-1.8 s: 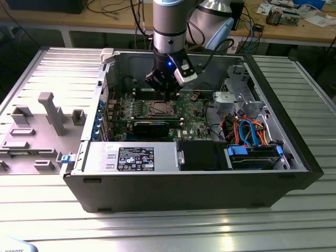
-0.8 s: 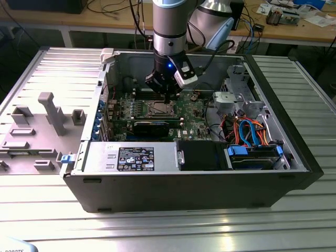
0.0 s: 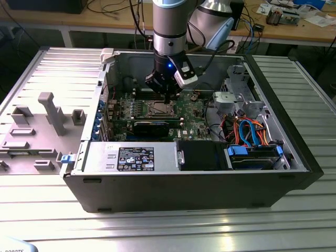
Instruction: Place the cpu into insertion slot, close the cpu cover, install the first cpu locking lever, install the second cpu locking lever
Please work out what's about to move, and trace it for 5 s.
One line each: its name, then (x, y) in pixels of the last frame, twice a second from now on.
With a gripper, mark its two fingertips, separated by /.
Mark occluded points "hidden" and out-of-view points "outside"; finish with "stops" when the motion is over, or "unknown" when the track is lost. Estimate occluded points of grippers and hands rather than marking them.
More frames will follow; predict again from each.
gripper: (167, 102)/(167, 102) (167, 102)/(167, 102) (167, 101)/(166, 101) (167, 102)/(166, 102) (167, 103)/(167, 103) (167, 104)/(167, 104) (167, 104)/(167, 104) (167, 104)/(167, 104) (167, 106)/(166, 106) (166, 107)/(166, 107) (165, 109)/(164, 109)

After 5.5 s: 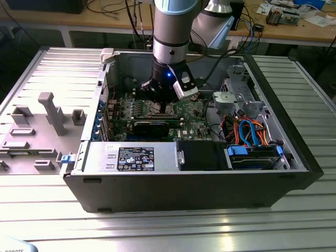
gripper: (163, 110)/(163, 110) (160, 111)/(160, 111) (155, 111)/(154, 111) (153, 112)/(153, 112) (153, 113)/(152, 113) (153, 113)/(152, 113) (153, 113)/(152, 113) (153, 114)/(152, 114) (152, 114)/(152, 114) (151, 115)/(151, 115) (150, 118)/(149, 118)

